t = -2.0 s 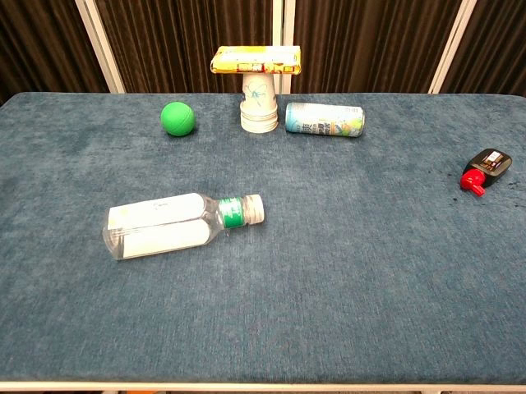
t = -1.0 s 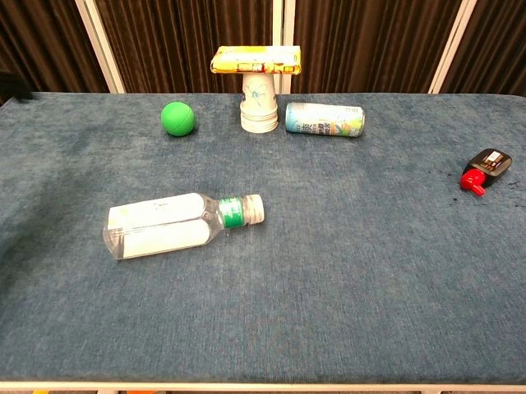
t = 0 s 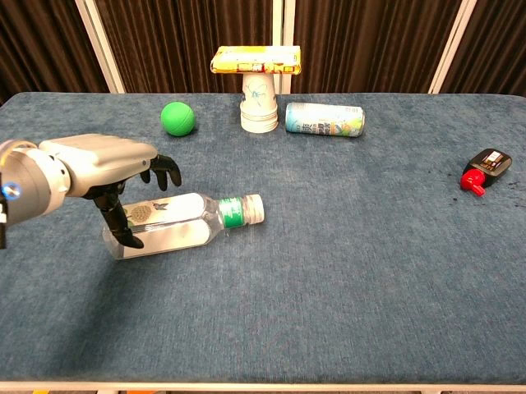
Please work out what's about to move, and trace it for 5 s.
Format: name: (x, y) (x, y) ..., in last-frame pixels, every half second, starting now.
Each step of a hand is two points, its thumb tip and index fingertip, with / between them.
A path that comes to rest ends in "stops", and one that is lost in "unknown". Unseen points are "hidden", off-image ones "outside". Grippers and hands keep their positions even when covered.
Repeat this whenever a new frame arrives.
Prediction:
clear plastic bottle with green neck label: (178, 224) (185, 214) (212, 170) (244, 86) (278, 79) (285, 81) (287, 84) (286, 86) stops
white bottle cap: (254, 209) (261, 194) (287, 125) hidden hidden hidden hidden hidden hidden hidden hidden
left robot hand: (141, 245)/(178, 184) (154, 242)/(176, 188) (186, 207)/(200, 149) (225, 147)/(232, 83) (263, 143)/(265, 73) (271, 145)/(273, 76) (271, 148)/(275, 81) (270, 152)/(273, 85) (271, 156)/(274, 91) stops

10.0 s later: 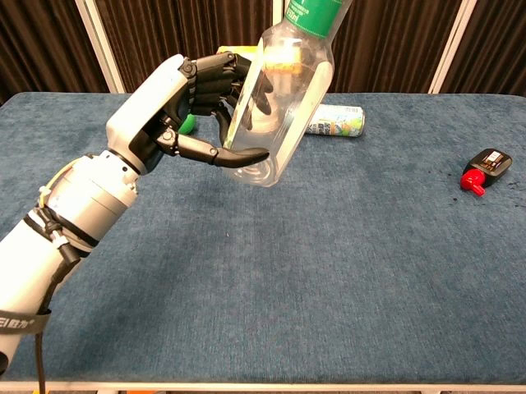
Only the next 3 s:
clear plastic bottle with green neck label: (285, 88) (285, 90) (279, 90) (248, 121) (204, 179) (213, 196) (213, 196)
white bottle cap: hidden hidden hidden hidden (474, 42) (450, 136) (409, 214)
left robot hand: (268, 153)/(272, 90) (268, 155)/(272, 93) (263, 154)/(266, 93) (223, 173)/(230, 111) (166, 208)/(190, 161) (124, 181)/(155, 103) (20, 153)/(35, 66)
right robot hand: outside outside outside outside (485, 56)/(467, 24) (458, 149)/(443, 122) (422, 217)/(405, 190)

